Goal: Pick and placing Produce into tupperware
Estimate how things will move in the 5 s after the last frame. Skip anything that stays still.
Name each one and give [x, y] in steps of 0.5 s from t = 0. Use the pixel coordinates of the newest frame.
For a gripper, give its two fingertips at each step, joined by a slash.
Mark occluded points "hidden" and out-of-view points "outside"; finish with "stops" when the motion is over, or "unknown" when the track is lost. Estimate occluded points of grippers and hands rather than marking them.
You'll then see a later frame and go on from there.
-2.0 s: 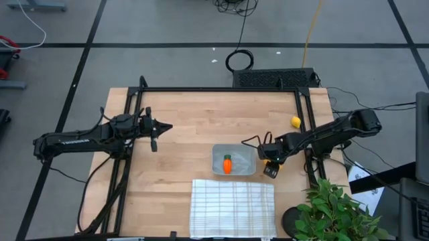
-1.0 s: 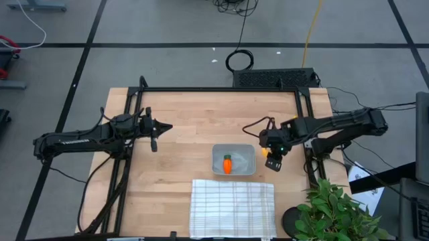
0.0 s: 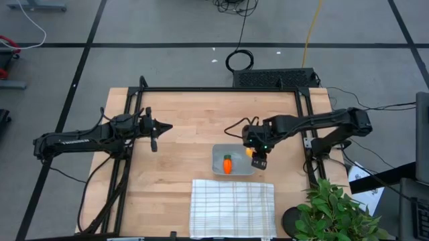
yellow banana: [255, 154] [243, 155] hidden hidden hidden hidden hidden hidden hidden hidden hidden
robot's right gripper: [254, 159]/[255, 154] [243, 159]/[243, 154] [239, 163]/[238, 157] [238, 166]/[237, 161] [241, 167]/[238, 162] [240, 169]/[237, 164] stops

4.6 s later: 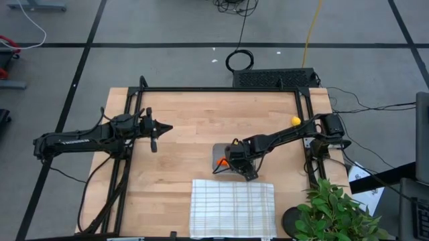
robot's right gripper: [240, 170]/[237, 165] [239, 171]/[236, 166] [238, 173]/[235, 165] [239, 173]/[236, 165] [237, 170]/[234, 163] [235, 162]/[235, 161] [237, 146]/[237, 146] [244, 143]/[244, 143] [252, 138]/[252, 138] stops

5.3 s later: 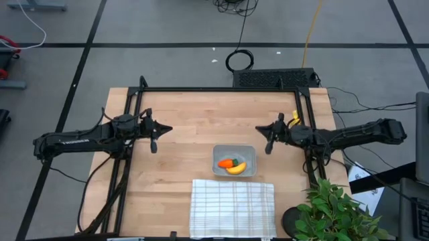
robot's right gripper: [256, 126]/[256, 126] [265, 111]/[265, 111] [279, 108]/[279, 108] [282, 109]/[282, 109] [291, 111]/[291, 111] [294, 116]/[294, 116] [295, 118]/[295, 118] [292, 120]/[293, 120] [287, 124]/[296, 120] [287, 125]/[300, 120] [290, 126]/[303, 122]

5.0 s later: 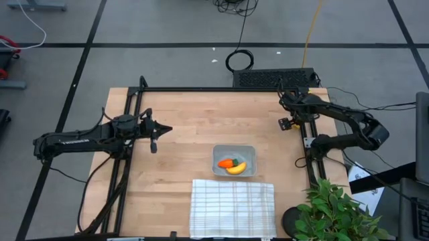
yellow lemon: [296, 122] [296, 122] [296, 122] [296, 122] hidden hidden hidden hidden [251, 110] [241, 116] [237, 119]
robot's right gripper: [290, 126]/[303, 122] [290, 126]/[303, 121] [290, 125]/[300, 121] [292, 124]/[298, 122] [290, 122]/[297, 119] [288, 120]/[294, 117] [281, 119]/[287, 115] [265, 115]/[270, 111] [249, 114]/[253, 108] [240, 120]/[241, 113] [235, 121]/[236, 113]

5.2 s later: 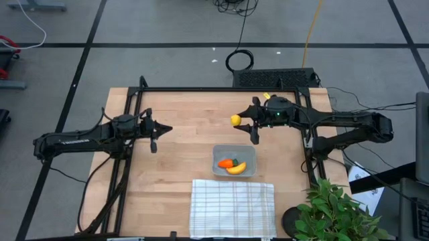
yellow lemon: [235, 120] [235, 125] [236, 126] [239, 135] [240, 142] [241, 144] [240, 148] [241, 153] hidden [240, 158] [239, 157]
robot's right gripper: [235, 124]/[235, 116] [235, 129]/[235, 121] [236, 130]/[237, 121] [241, 139]/[242, 131] [244, 148]/[245, 140] [245, 149]/[245, 141] [243, 154]/[243, 146] [244, 157]/[243, 149] [243, 160]/[242, 152] stops

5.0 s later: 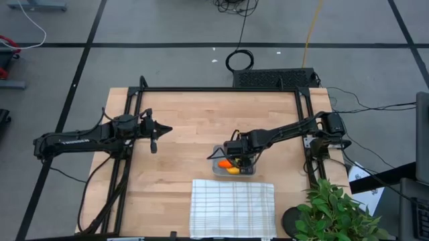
robot's right gripper: [241, 161]/[240, 153] [242, 162]/[242, 154] [243, 161]/[243, 154] [241, 162]/[242, 154] [241, 163]/[241, 154] [239, 164]/[240, 155] [238, 164]/[238, 154] [235, 159]/[235, 151] [235, 155]/[235, 154] [232, 153]/[232, 153] [240, 140]/[240, 140]

